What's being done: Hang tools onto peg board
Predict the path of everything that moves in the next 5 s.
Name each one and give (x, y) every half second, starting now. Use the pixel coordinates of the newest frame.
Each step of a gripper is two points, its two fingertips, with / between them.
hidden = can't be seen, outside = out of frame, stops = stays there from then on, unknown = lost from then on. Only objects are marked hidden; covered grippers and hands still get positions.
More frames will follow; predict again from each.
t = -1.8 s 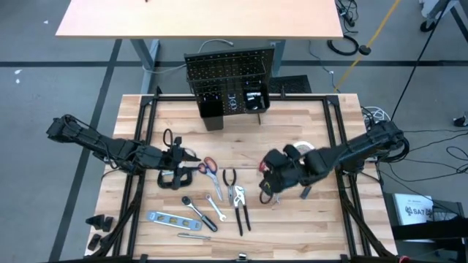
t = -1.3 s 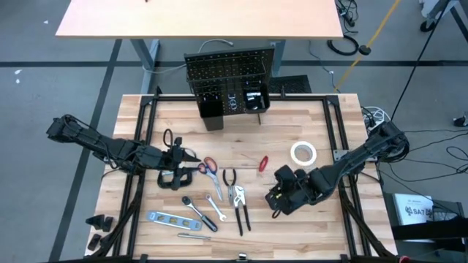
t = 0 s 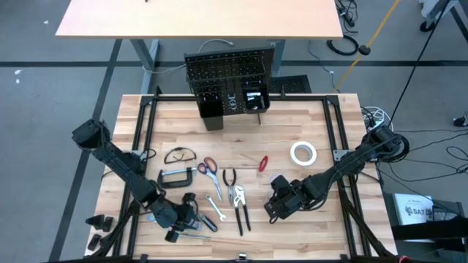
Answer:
robot's left gripper: (200, 223)/(197, 230) (203, 201)/(202, 208) (212, 186)/(212, 192) (212, 196)/(212, 203) (222, 184)/(221, 191) (223, 185)/(223, 191) (221, 183)/(220, 190) (214, 170)/(213, 177) (199, 150)/(201, 157) stops
robot's right gripper: (269, 203)/(275, 198) (260, 188)/(264, 181) (270, 182)/(274, 174) (274, 192)/(279, 186) (275, 204)/(281, 199) (275, 204)/(279, 200) (279, 199)/(279, 199) (272, 166)/(273, 165) (268, 115)/(268, 115) (263, 99)/(263, 99) (263, 93)/(266, 91)

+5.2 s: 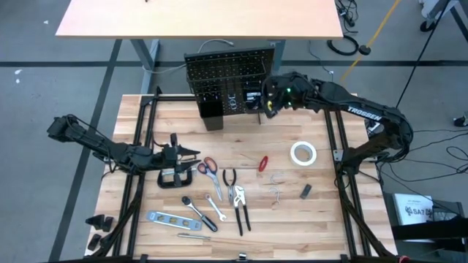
small metal peg hook: (276, 196) hidden hidden hidden hidden hidden hidden hidden (253, 107) (250, 103) hidden
robot's right gripper: (268, 103)/(272, 100) (271, 156)/(276, 151) (274, 186)/(277, 181) (274, 190)/(278, 185) (278, 193)/(279, 193) (275, 190)/(275, 190) (271, 171)/(271, 171) (264, 142)/(264, 142) (260, 116)/(260, 116) (261, 94)/(261, 94) (257, 90)/(257, 90)

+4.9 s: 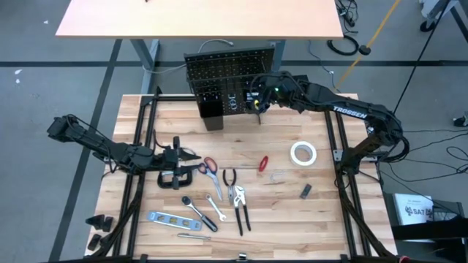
curved metal peg hook: (277, 178) (277, 178) (277, 178) (277, 178) (277, 178) hidden hidden hidden hidden (258, 107) (259, 103)
robot's left gripper: (201, 158)/(201, 165) (201, 158)/(201, 165) (202, 159)/(202, 166) (212, 162)/(212, 169) (216, 160)/(217, 166) (216, 162)/(217, 168) (216, 163)/(217, 169) (217, 165)/(217, 170) (217, 164)/(217, 170) (223, 165)/(222, 171) (216, 147)/(219, 153)
robot's right gripper: (257, 90)/(257, 90) (257, 89)/(260, 87) (262, 94)/(267, 90) (275, 138)/(279, 133) (282, 178)/(284, 173) (279, 177)/(280, 172) (279, 176)/(279, 173) (277, 175)/(277, 175) (264, 158)/(264, 158) (261, 122)/(261, 122) (266, 101)/(266, 101)

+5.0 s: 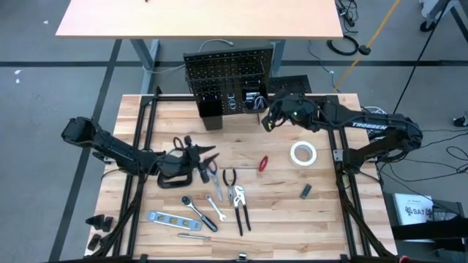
robot's left gripper: (216, 147)/(219, 153) (215, 146)/(219, 152) (215, 146)/(218, 152) (215, 146)/(218, 152) (217, 152)/(220, 158) (223, 171)/(222, 178) (244, 166)/(243, 173) (251, 158)/(250, 164) (252, 155)/(250, 161) (247, 161)/(247, 161) (250, 166)/(250, 166)
robot's right gripper: (266, 101)/(266, 101) (260, 98)/(260, 98) (259, 96)/(260, 96) (257, 98)/(261, 94) (256, 118)/(259, 113) (259, 155)/(262, 150) (266, 175)/(267, 170) (267, 181)/(269, 176) stops

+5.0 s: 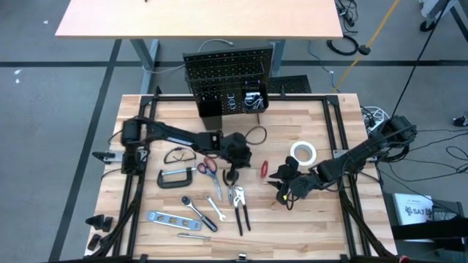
red T-handle hex key: (259, 168) (259, 163) (226, 159) (228, 153) (229, 152) (230, 153) (230, 153) (232, 151) (237, 142) (229, 126) (227, 113)
robot's left gripper: (250, 166)/(250, 166) (249, 161)/(249, 161) (224, 166)/(224, 166) (227, 158)/(227, 158) (228, 159)/(228, 159) (228, 159)/(228, 159) (228, 159)/(228, 159) (230, 158)/(230, 160) (217, 146)/(217, 152) (207, 140)/(207, 147) (203, 141)/(204, 148)
robot's right gripper: (268, 182)/(269, 178) (276, 184)/(277, 178) (261, 179)/(262, 173) (238, 165)/(239, 159) (231, 159)/(233, 152) (231, 159)/(233, 150) (231, 155)/(232, 153) (233, 151)/(233, 151) (238, 140)/(238, 140) (223, 126)/(223, 126) (228, 109)/(228, 109)

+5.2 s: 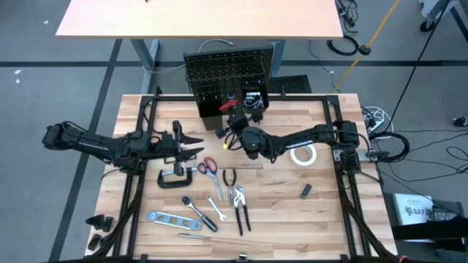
red T-handle hex key: (228, 108) (229, 103) (229, 100) (229, 99) (227, 100) (226, 101) (225, 101) (224, 101) (231, 111) (249, 134) (268, 156)
robot's left gripper: (203, 141)/(204, 148) (203, 140)/(204, 147) (203, 140)/(204, 147) (203, 140)/(204, 147) (203, 140)/(204, 147) (203, 140)/(204, 147) (203, 140)/(204, 148) (203, 140)/(204, 148) (203, 141)/(204, 148) (197, 133)/(199, 139) (187, 103)/(191, 107)
robot's right gripper: (229, 106)/(229, 106) (231, 100)/(231, 100) (229, 97)/(229, 97) (231, 96)/(231, 96) (231, 96)/(231, 96) (227, 99)/(227, 99) (222, 101)/(222, 101) (225, 99)/(225, 99) (226, 105)/(226, 105) (229, 132)/(229, 132) (270, 157)/(270, 157)

